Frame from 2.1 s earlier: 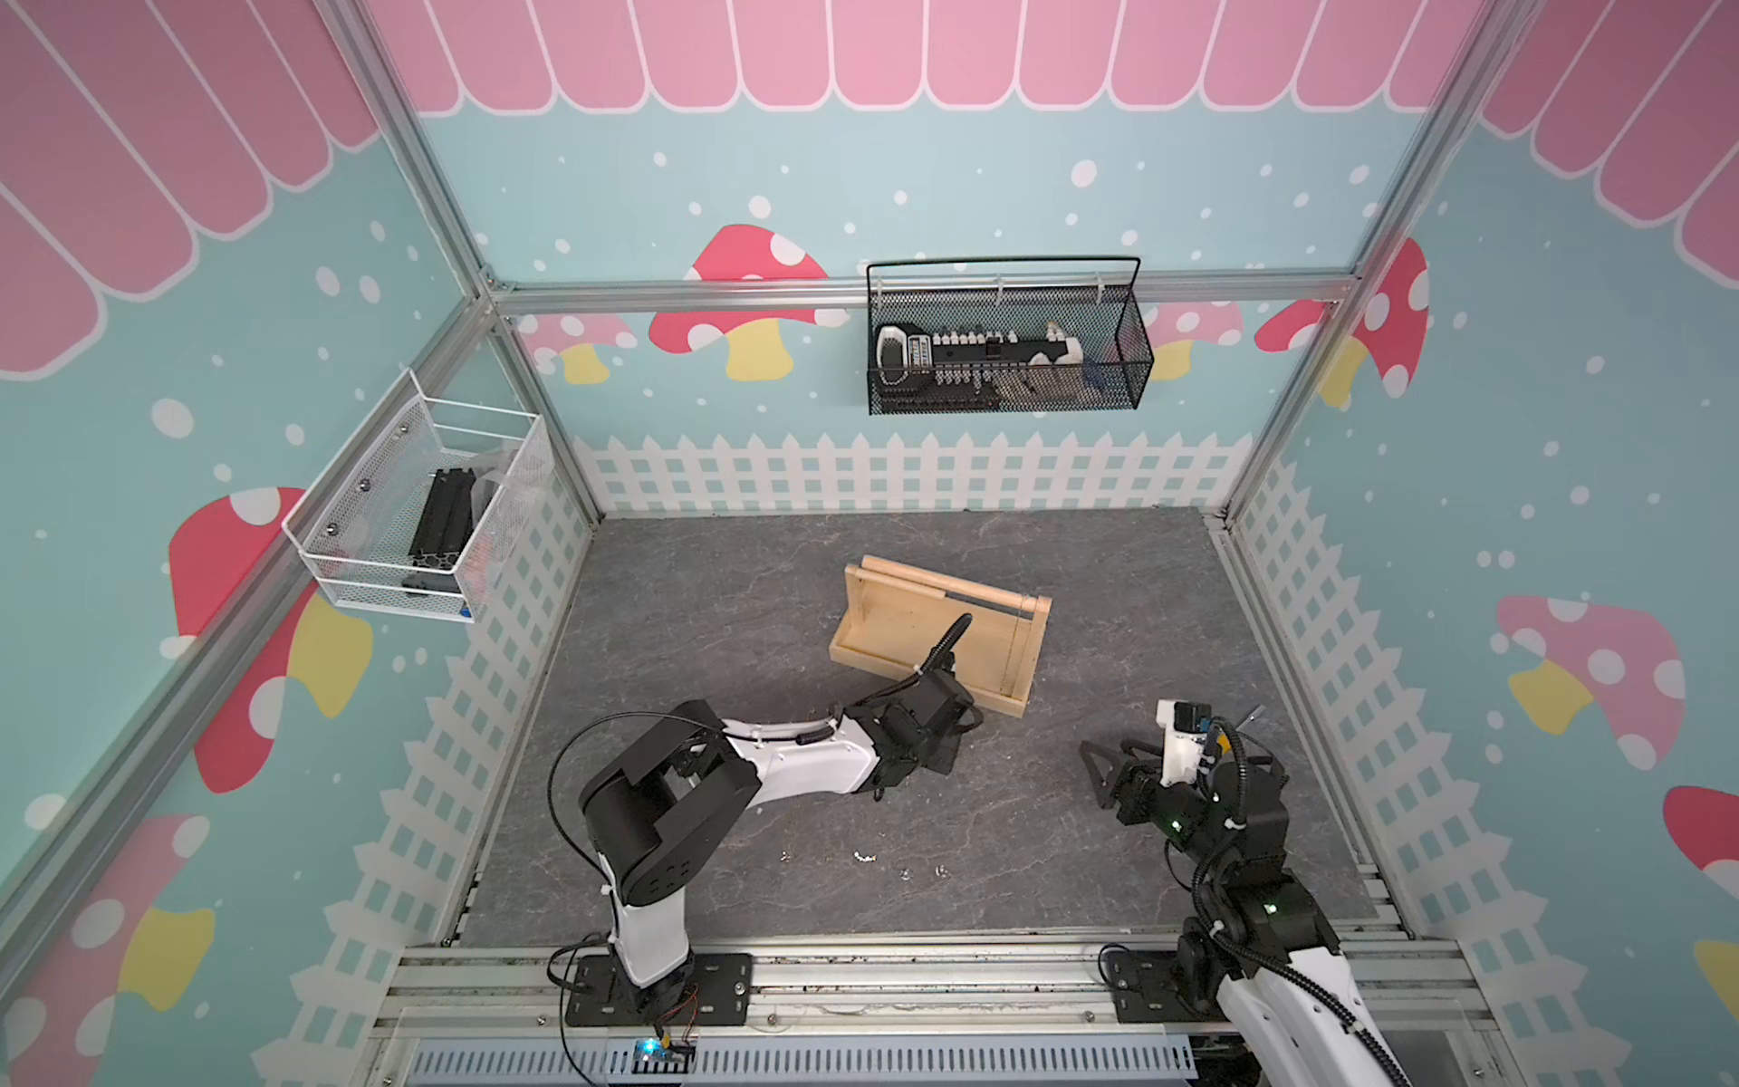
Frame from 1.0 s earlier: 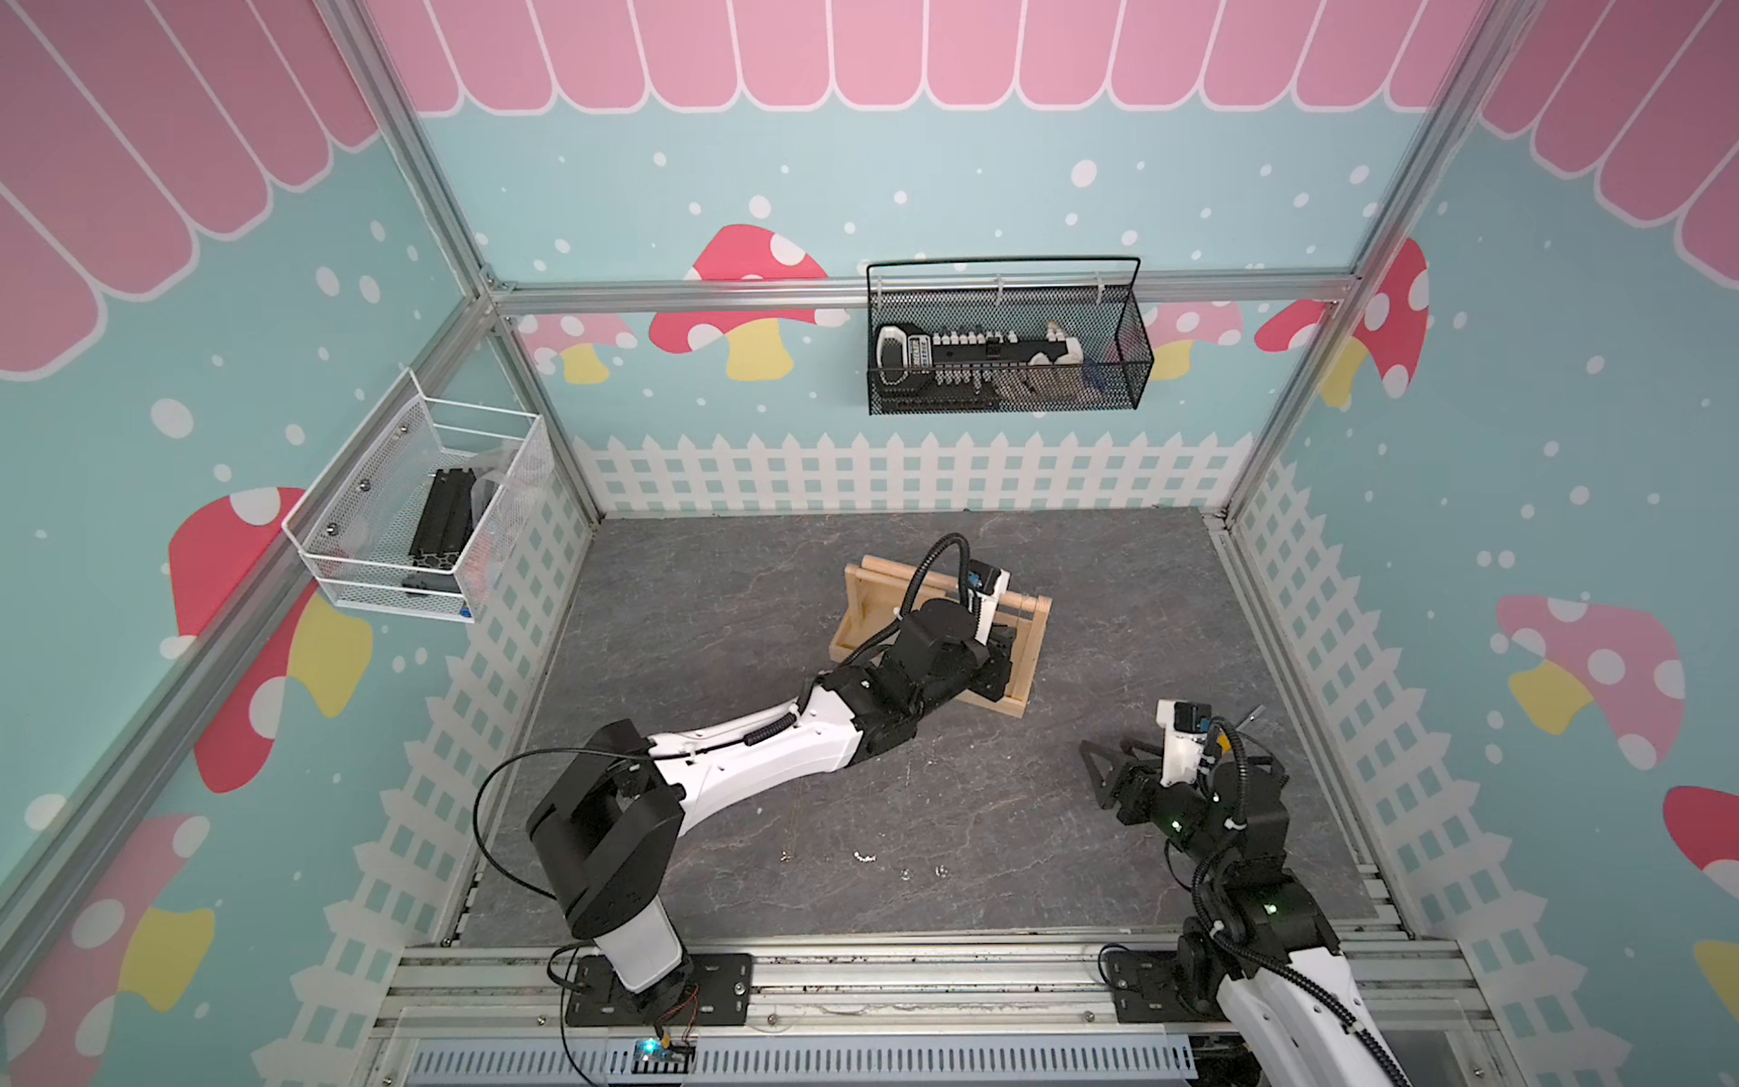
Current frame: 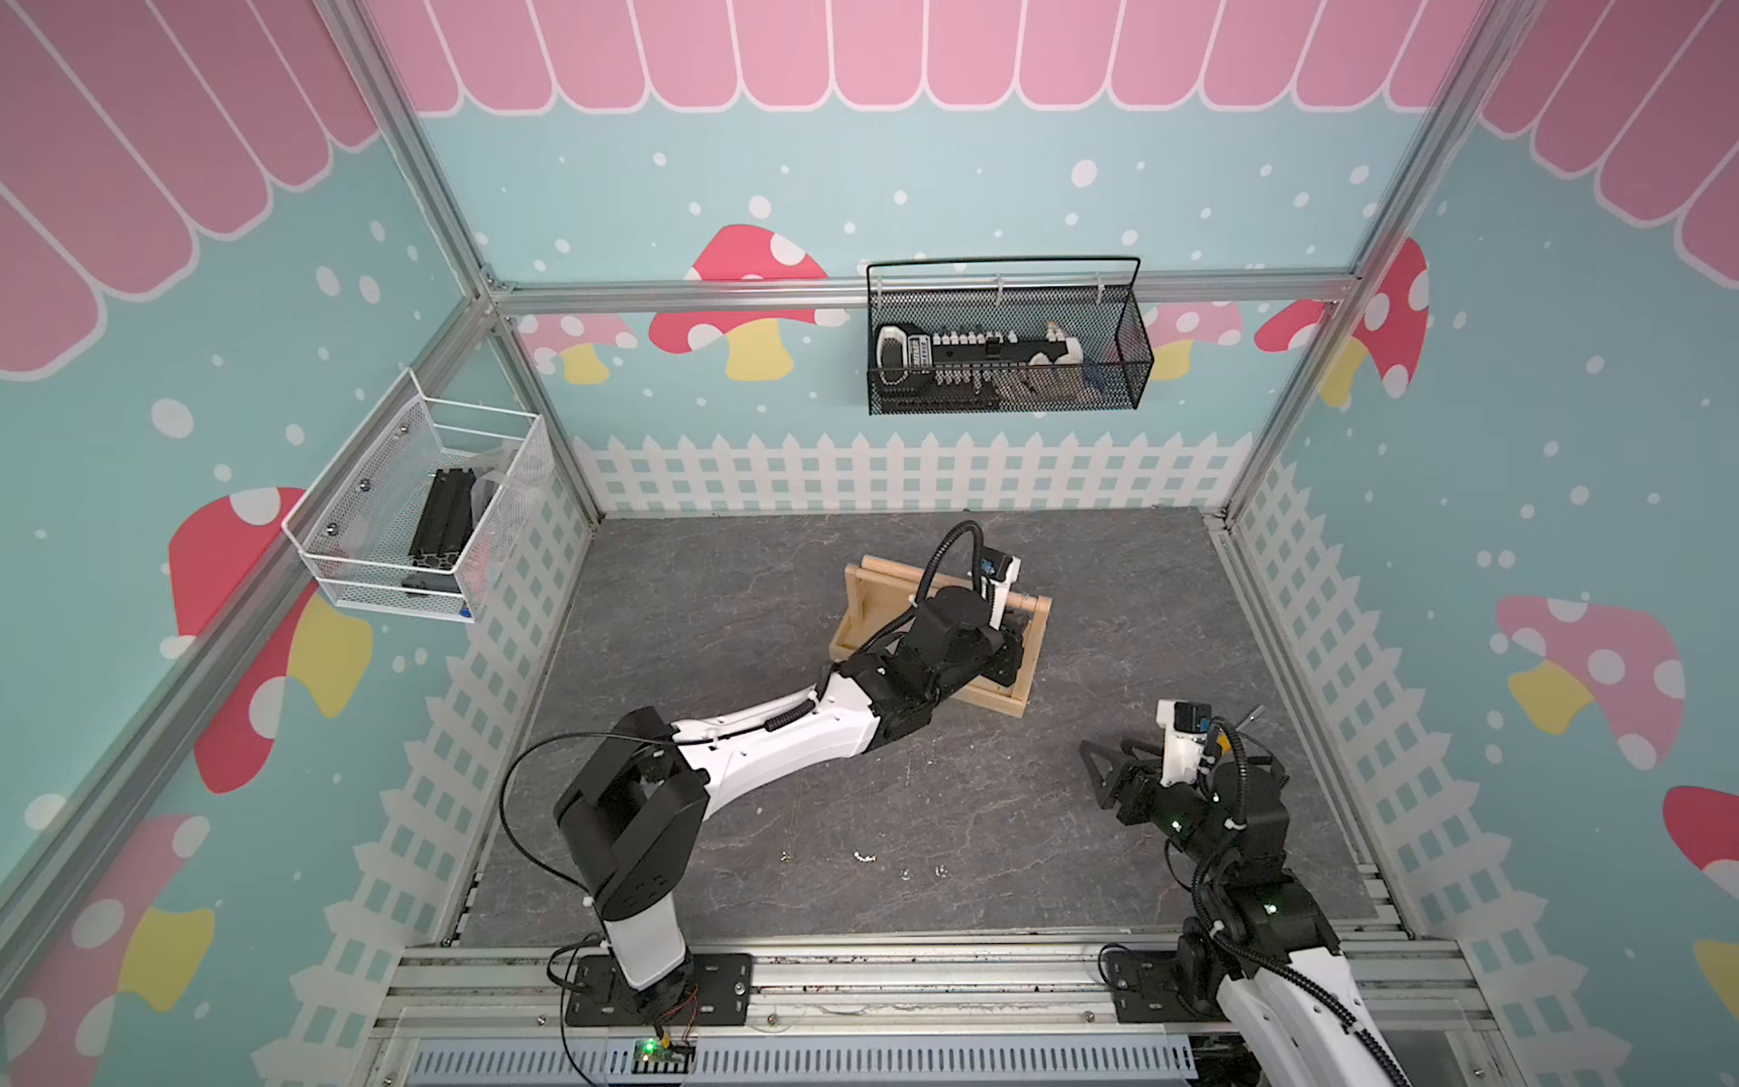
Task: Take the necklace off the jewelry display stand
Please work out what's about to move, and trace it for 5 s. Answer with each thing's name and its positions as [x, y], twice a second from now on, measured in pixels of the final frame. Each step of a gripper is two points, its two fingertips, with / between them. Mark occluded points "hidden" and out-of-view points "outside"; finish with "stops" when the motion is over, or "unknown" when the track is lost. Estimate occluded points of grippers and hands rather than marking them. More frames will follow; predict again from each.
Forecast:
robot's left gripper: [1013, 613]/[1027, 618] [1019, 611]/[1022, 612] [981, 598]/[983, 599] [889, 562]/[892, 563] [839, 561]/[842, 562] [849, 588]/[851, 589] [945, 693]/[947, 695] [981, 772]/[983, 773] [1010, 829]/[1011, 831] [1013, 838]/[1015, 840] [1012, 843]/[1013, 845]

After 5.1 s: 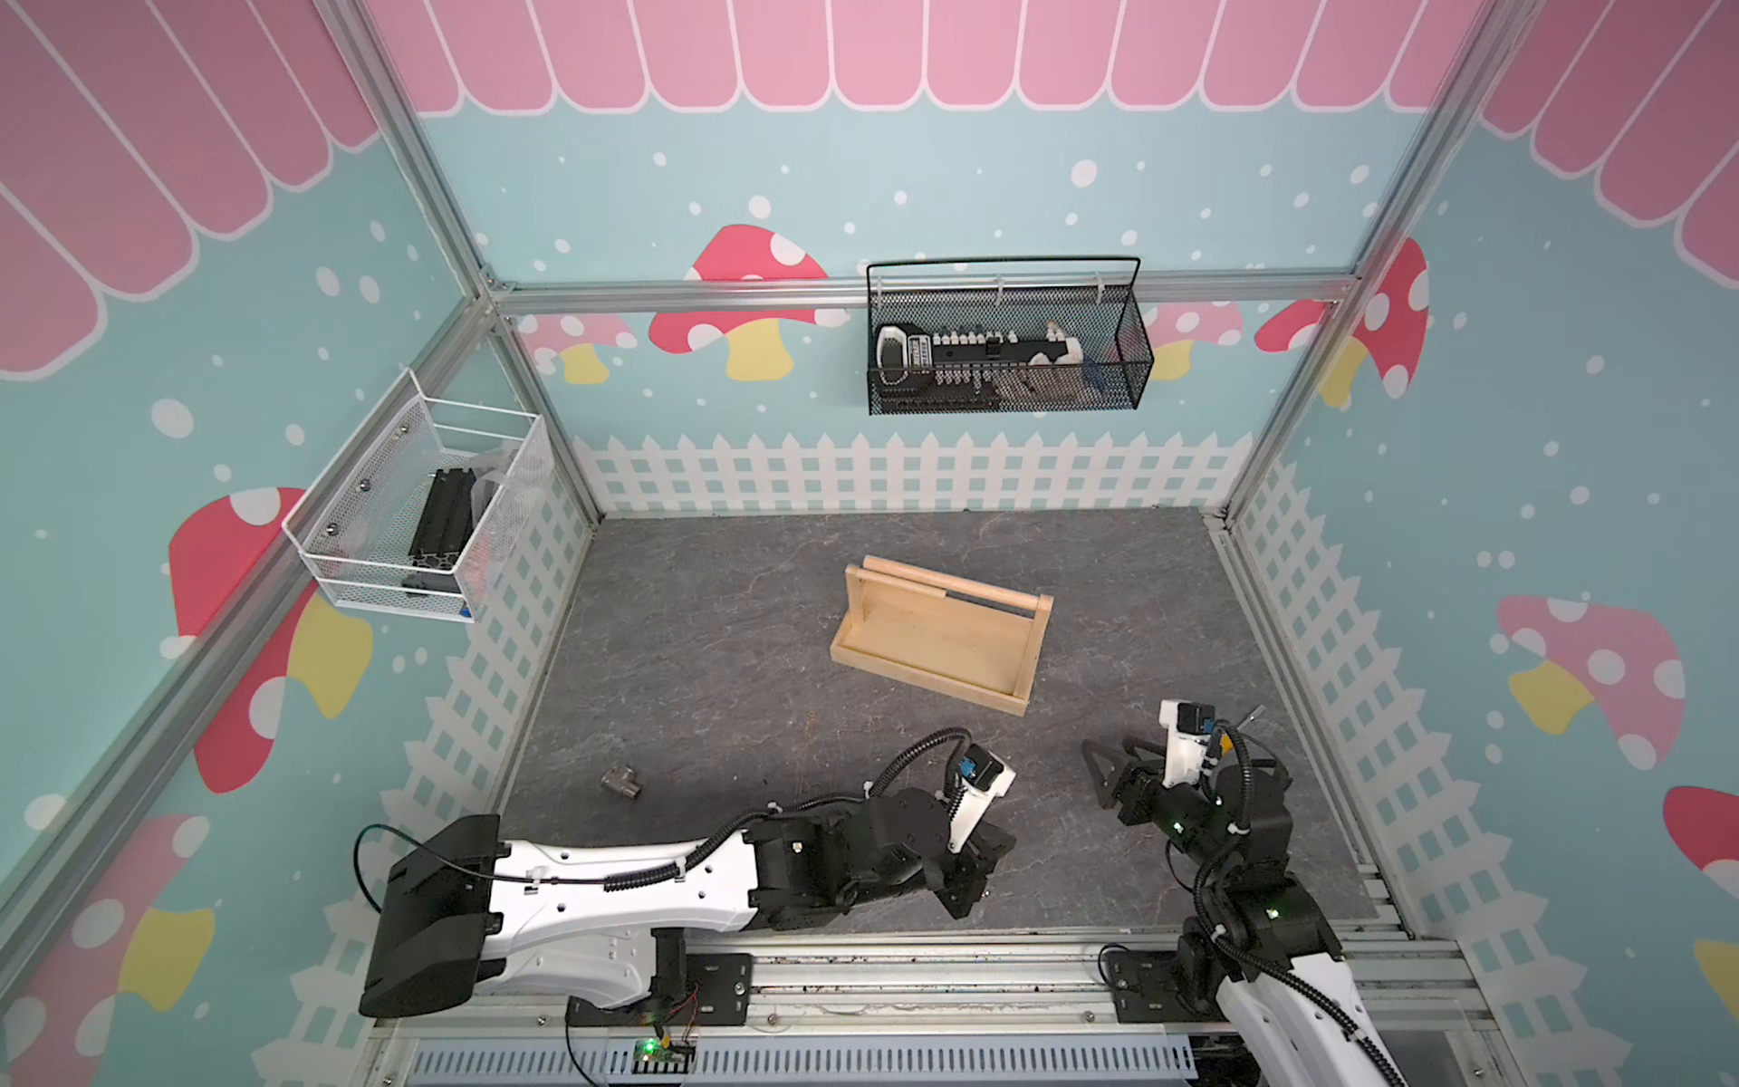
robot's left gripper: [1011, 841]/[1013, 843] [997, 819]/[999, 821] [976, 793]/[978, 794] [975, 783]/[977, 785] [977, 764]/[979, 765] [975, 741]/[977, 742] [974, 735]/[979, 738] [966, 732]/[976, 737] [871, 728]/[909, 740] [825, 745]/[869, 756] [832, 765]/[873, 776]

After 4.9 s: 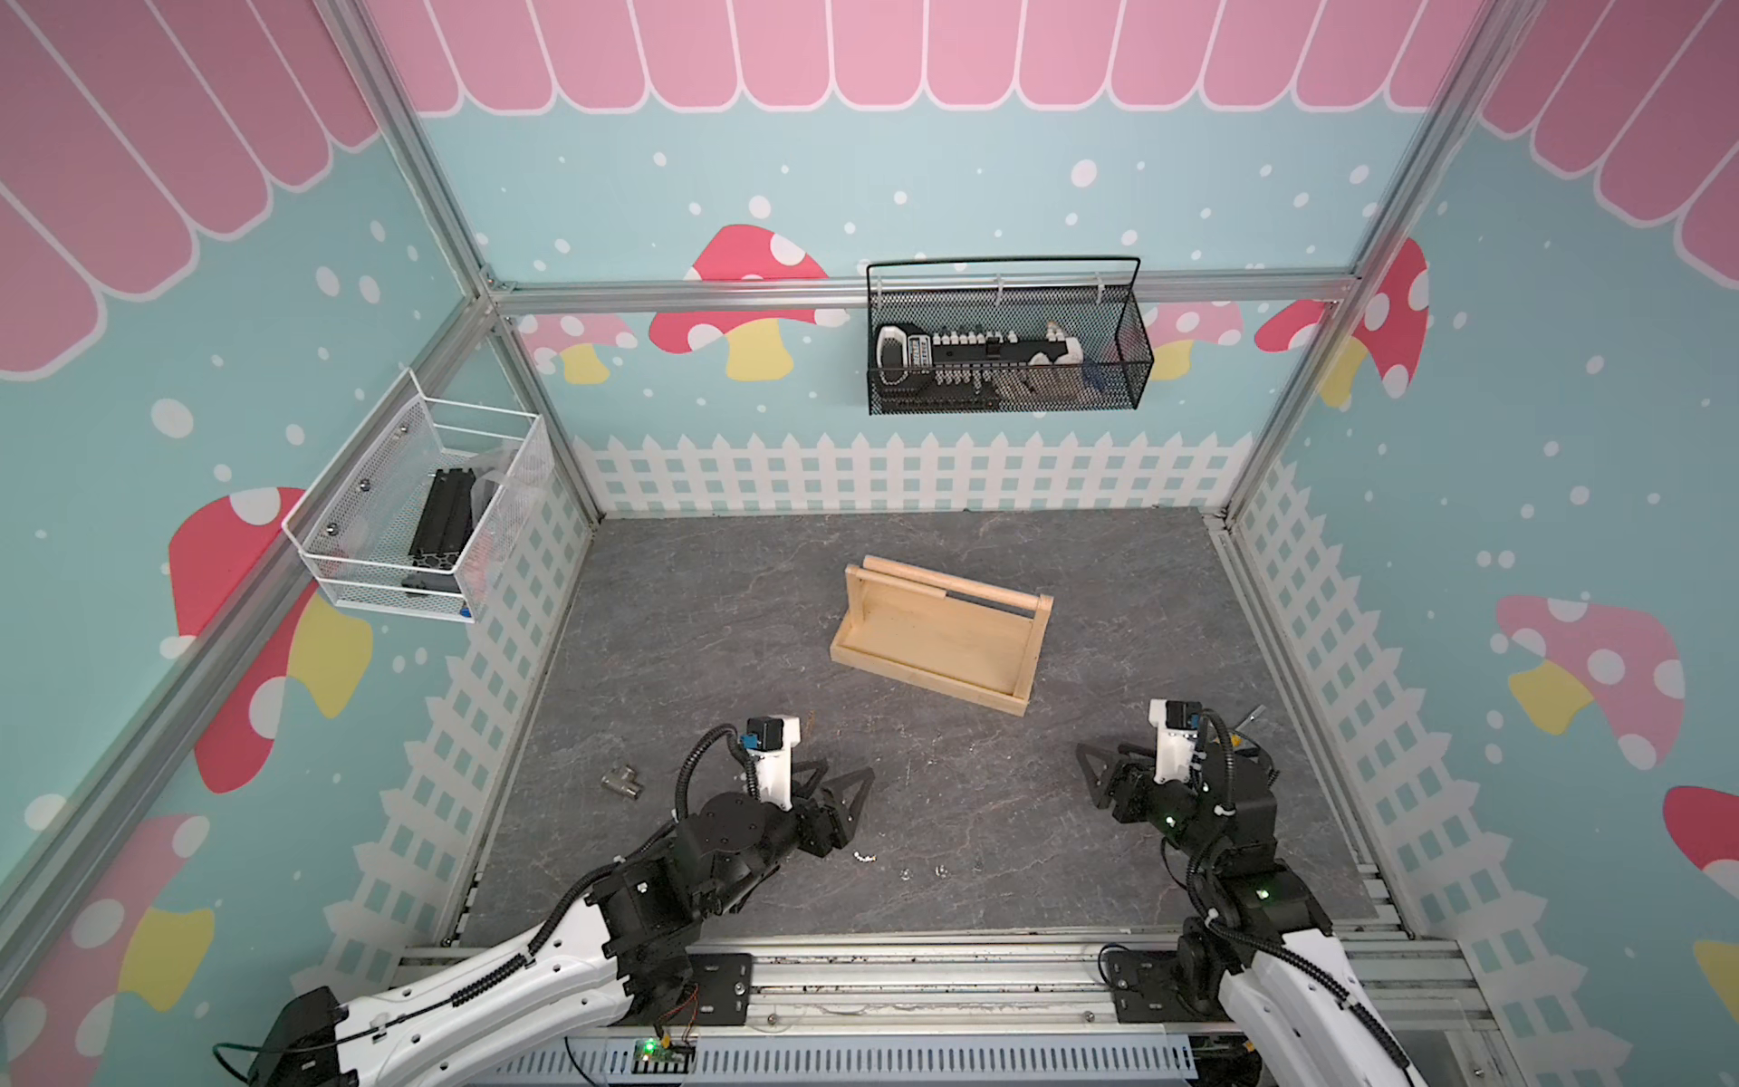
robot's right gripper: [1078, 748]/[1117, 748] [1043, 747]/[1086, 744] [1026, 689]/[1068, 691] [1024, 649]/[1071, 653] [1026, 607]/[1077, 610] [1029, 599]/[1079, 601] [1046, 688]/[1093, 688] [1000, 751]/[1039, 741] [967, 758]/[996, 751] stops

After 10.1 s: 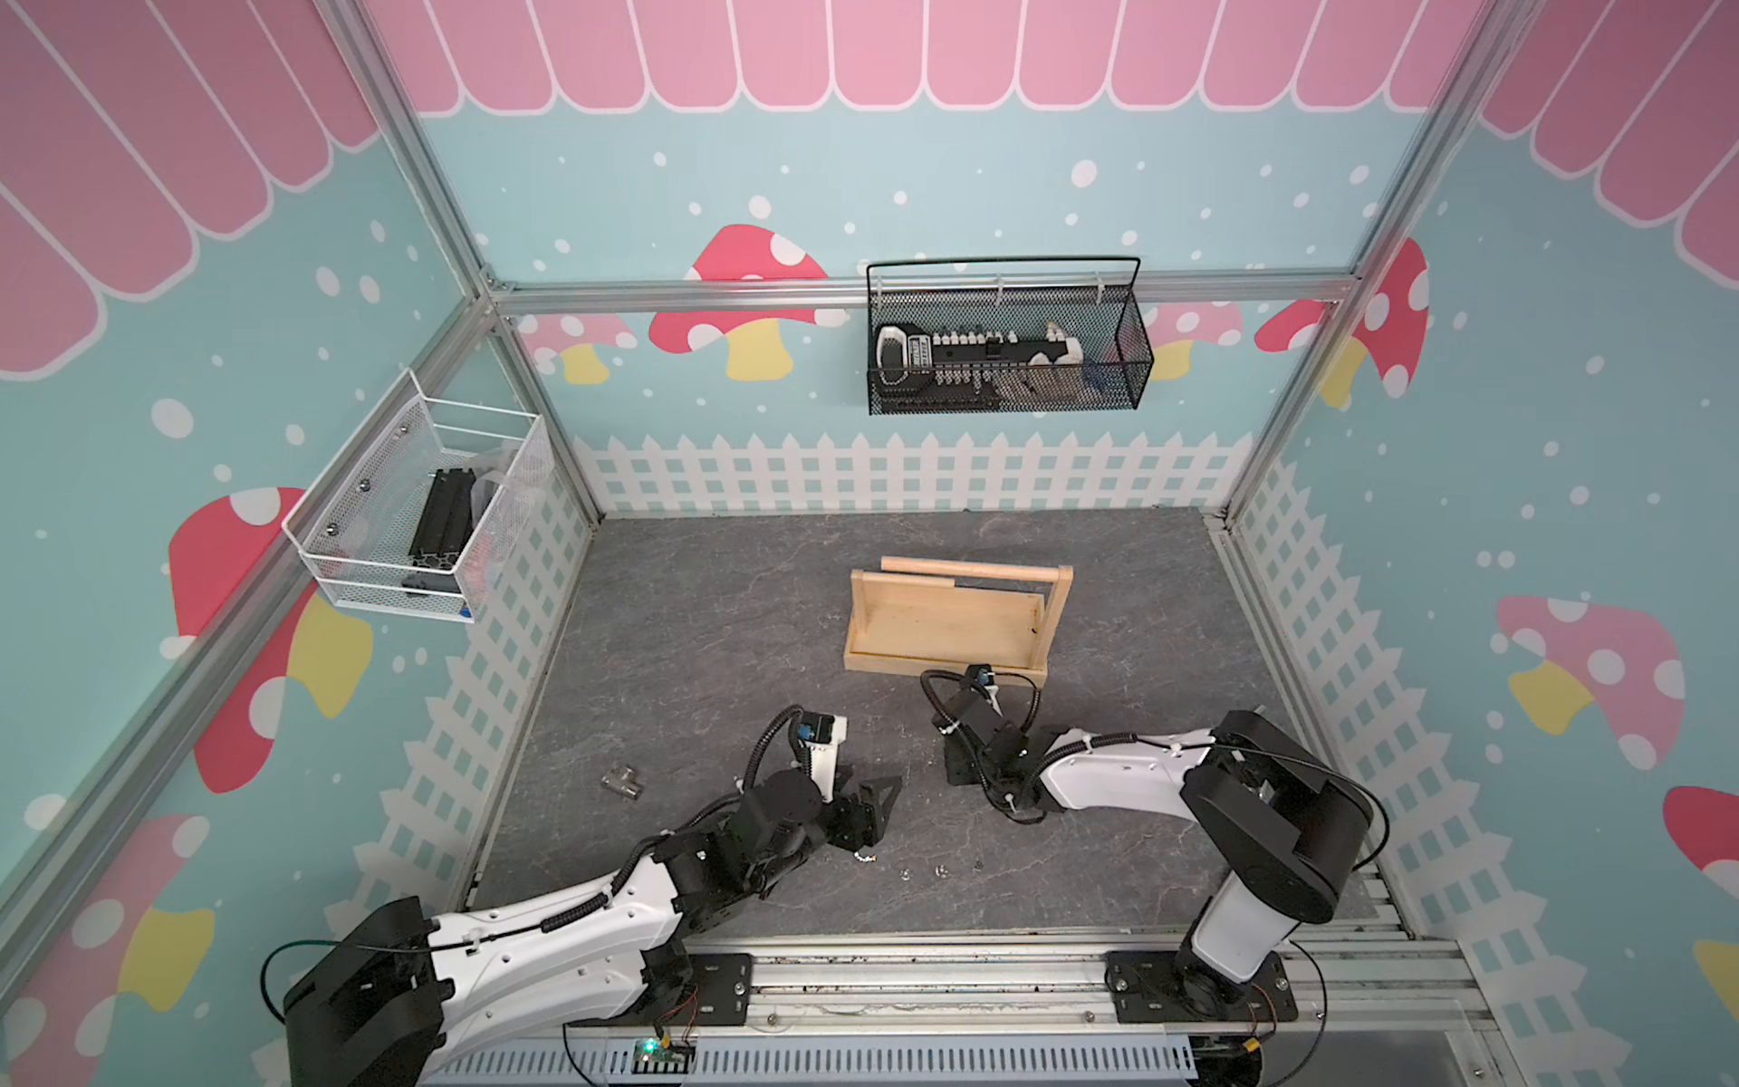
robot's right gripper: [968, 744]/[972, 743] [971, 743]/[976, 743] [966, 731]/[975, 730] [970, 728]/[989, 726] [1010, 736]/[1029, 733] [998, 765]/[1014, 762] [972, 756]/[988, 754] [966, 748]/[982, 746] [976, 741]/[992, 740] [985, 758]/[1002, 757] [980, 758]/[996, 757]

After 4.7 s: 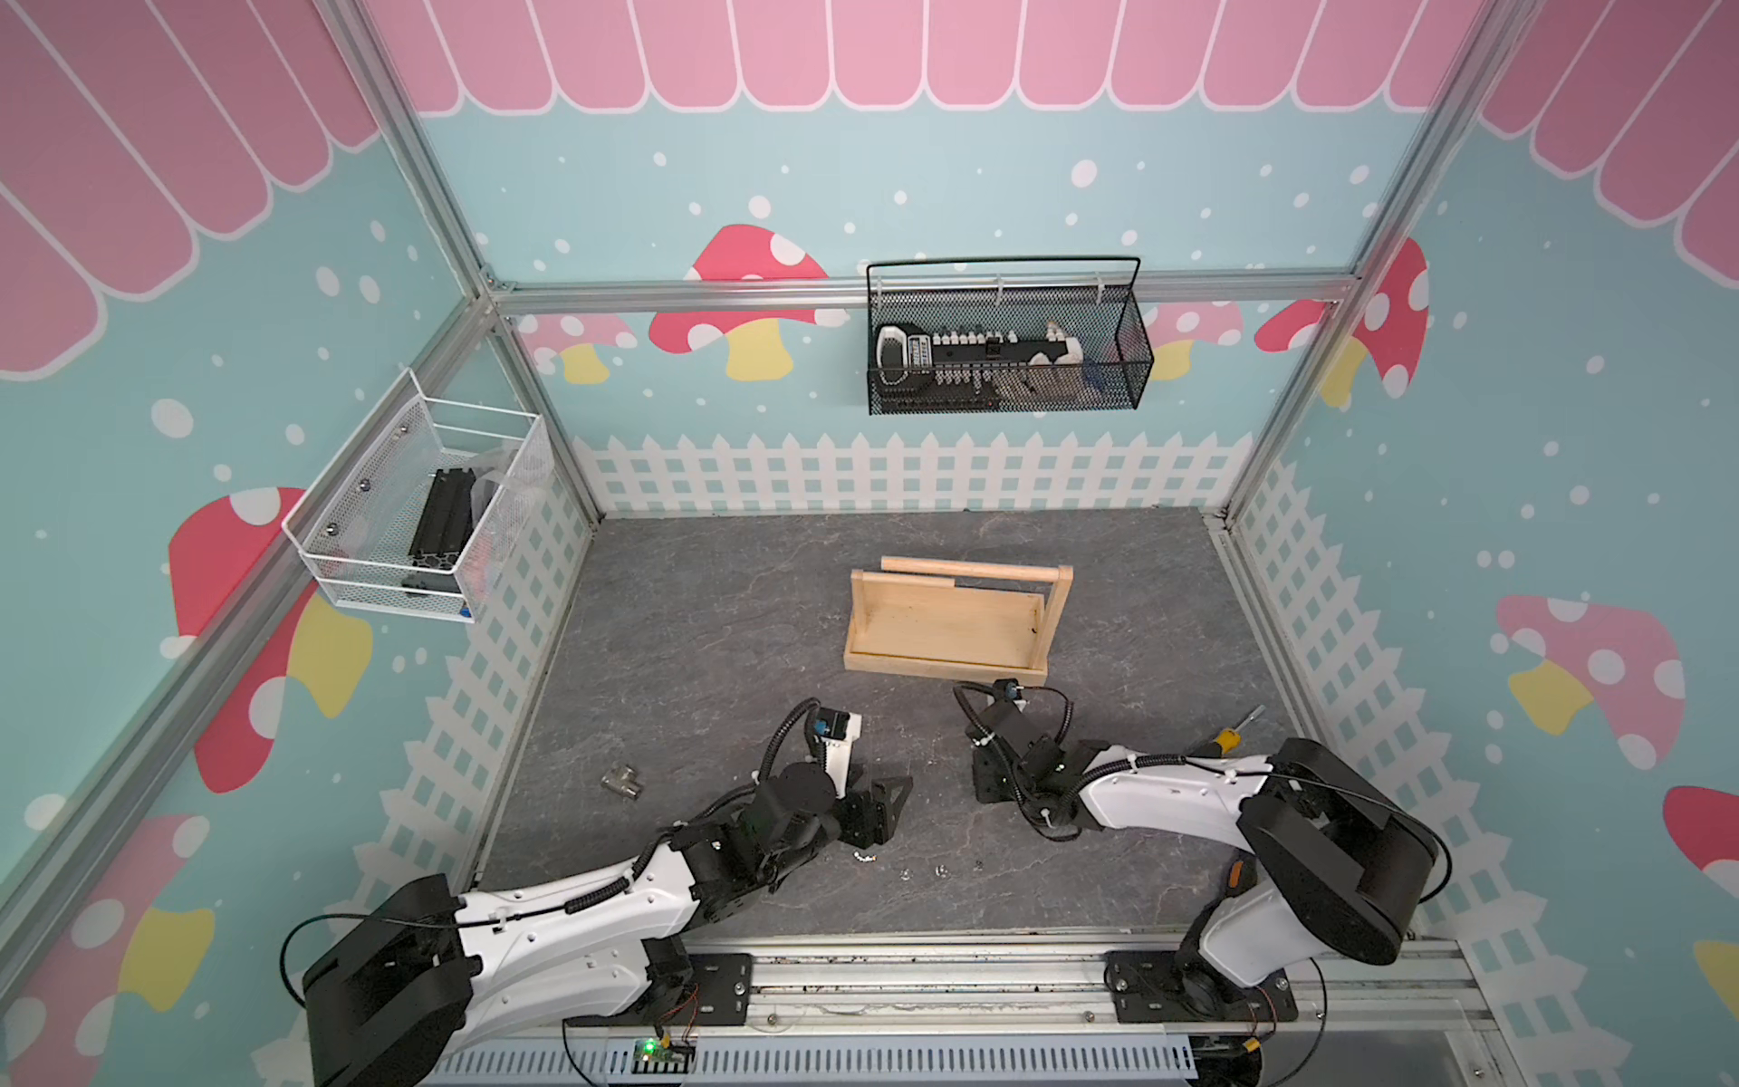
robot's left gripper: [865, 769]/[910, 783] [865, 769]/[910, 783] [864, 770]/[910, 784] [864, 772]/[910, 786] [868, 769]/[914, 783] [869, 766]/[916, 780] [788, 676]/[843, 664] [695, 659]/[762, 648] [663, 679]/[738, 674] [663, 665]/[733, 657] [678, 642]/[745, 641]
robot's right gripper: [985, 763]/[1002, 762] [976, 750]/[992, 749] [967, 731]/[983, 730] [963, 725]/[979, 724] [961, 729]/[976, 729] [982, 705]/[1002, 704] [1141, 680]/[1221, 703] [1143, 683]/[1216, 692] [1133, 665]/[1208, 672] stops

